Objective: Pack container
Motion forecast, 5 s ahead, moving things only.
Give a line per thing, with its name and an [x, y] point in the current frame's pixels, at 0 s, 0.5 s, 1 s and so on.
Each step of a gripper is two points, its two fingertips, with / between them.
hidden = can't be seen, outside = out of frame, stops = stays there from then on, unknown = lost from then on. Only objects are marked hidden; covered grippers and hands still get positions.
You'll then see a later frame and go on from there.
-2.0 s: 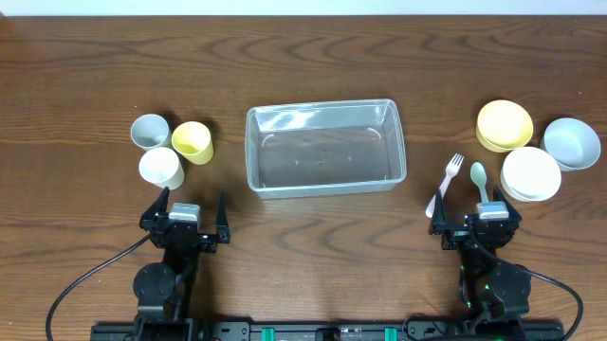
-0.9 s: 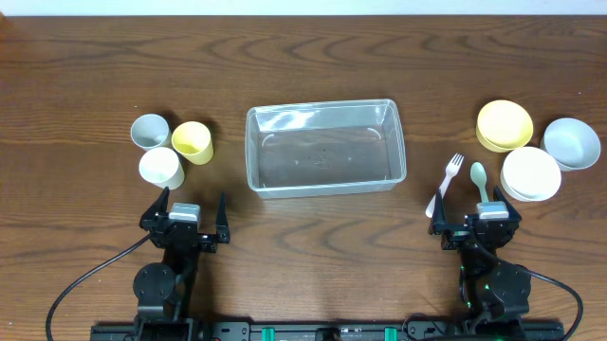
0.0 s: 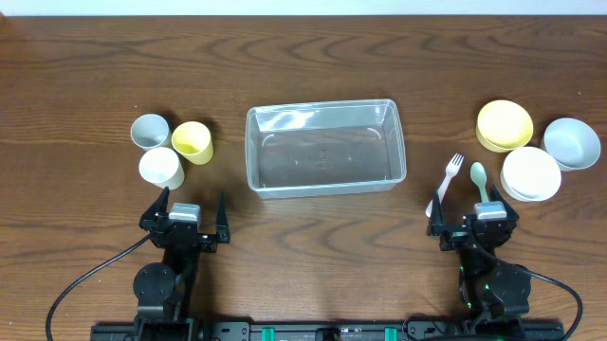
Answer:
yellow cup: [193, 142] [193, 142] [193, 142] [193, 142] [193, 142] [193, 144] [212, 115] [261, 130] [270, 137] stops
robot's left gripper: [170, 190]/[221, 195] [168, 195]/[217, 193] [153, 158]/[206, 150] [164, 125]/[214, 118] [184, 142]/[227, 137] [207, 141]/[209, 141] [222, 113]/[223, 113] [281, 130]/[282, 131] [285, 140]/[286, 140] [271, 140]/[294, 147] [177, 105]/[234, 107]
robot's right gripper: [436, 191]/[490, 187] [433, 190]/[485, 187] [432, 155]/[485, 151] [425, 143]/[474, 144] [426, 151]/[469, 154] [429, 156]/[466, 159] [430, 156]/[466, 159] [430, 156]/[466, 159] stops

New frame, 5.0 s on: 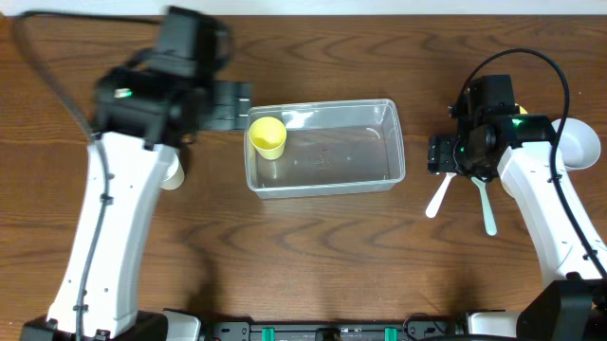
white cup: [161, 169] [161, 169] [161, 169] [164, 173] [162, 175] hidden hidden hidden [272, 176] stops
robot's left gripper: [177, 105]/[234, 107] [139, 163]/[186, 150] [160, 170]/[187, 161] [172, 178]/[189, 173] [178, 172]/[179, 171] [249, 150]/[251, 150] [286, 172]/[287, 172] [281, 178]/[292, 180] [269, 152]/[293, 159] [154, 102]/[189, 98] [153, 137]/[180, 129]

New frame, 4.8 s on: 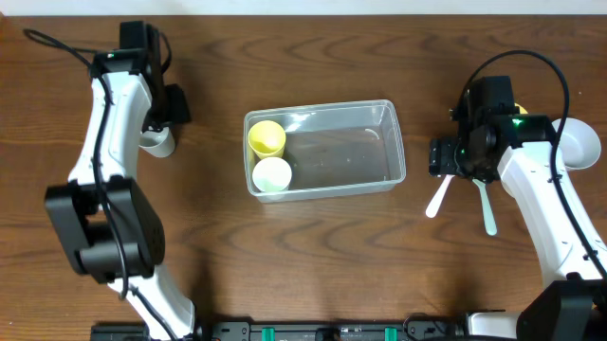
grey cup: [152, 134] [155, 136] [158, 149] hidden hidden [303, 135] stops
robot's left gripper: [149, 128]/[179, 120] [168, 138]/[175, 136] [175, 144]/[176, 143] [270, 103]/[272, 104] [315, 137]/[316, 137] [315, 137]/[317, 138] [307, 130]/[318, 134] [303, 129]/[319, 135] [274, 112]/[289, 115] [220, 150]/[221, 150] [242, 171]/[243, 171]

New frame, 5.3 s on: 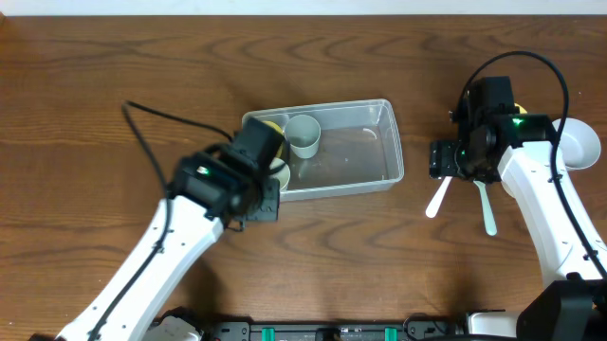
yellow bowl: [505, 126] [505, 126] [505, 126] [505, 126] [505, 126] [505, 126] [505, 126] [504, 130] [501, 128] [485, 113] [420, 96]
robot's left gripper: [256, 204]/[257, 204] [267, 207]/[268, 207] [265, 200]/[266, 200] [259, 205]/[260, 205] [171, 183]/[206, 171] [162, 177]/[195, 164] [167, 173]/[199, 160] stops
robot's right gripper: [432, 167]/[470, 169] [432, 167]/[470, 170] [432, 167]/[470, 170] [431, 167]/[474, 170] [493, 93]/[542, 101] [468, 124]/[507, 129] [470, 132]/[489, 133] [477, 132]/[483, 132] [480, 129]/[480, 129] [463, 99]/[463, 99] [371, 105]/[371, 105]

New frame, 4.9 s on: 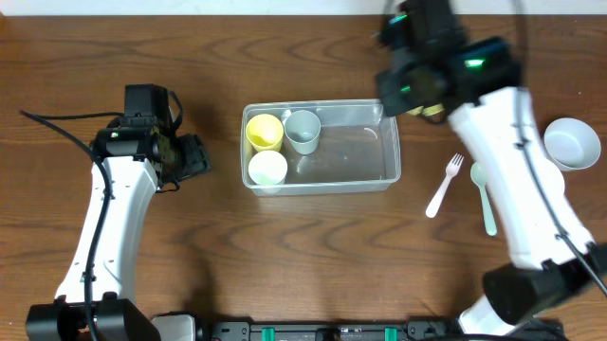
yellow bowl: [429, 91] [360, 132] [354, 148] stops
white bowl: [534, 182] [534, 182] [534, 182] [534, 182] [534, 182] [534, 182] [534, 182] [533, 183] [531, 172] [471, 152] [360, 124]
robot's right gripper: [385, 94]/[385, 94] [338, 142]/[338, 142] [329, 148]/[345, 139] [373, 103]/[399, 98] [517, 126]/[546, 144] [491, 166]/[515, 183] [501, 169]/[513, 176] [504, 173]/[510, 176] [507, 175]/[507, 175] [441, 94]/[441, 94] [345, 129]/[345, 129]

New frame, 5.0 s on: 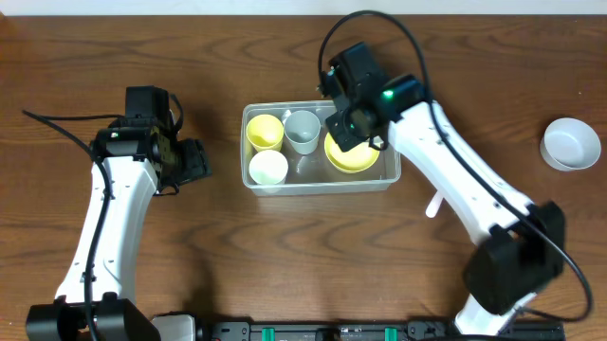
white bowl: [360, 124] [357, 129] [353, 146] stops
grey bowl: [571, 144] [571, 144] [571, 144] [571, 144] [571, 144] [571, 144] [571, 144] [569, 151] [541, 106] [422, 104] [360, 121]
robot's right gripper: [345, 129]/[345, 129] [337, 145]/[346, 140] [335, 144]/[346, 138] [359, 102]/[381, 96] [535, 92]/[567, 109] [562, 130]/[592, 149] [536, 132]/[558, 144] [547, 140]/[547, 140] [527, 95]/[527, 95] [372, 104]/[372, 104] [332, 142]/[332, 142]

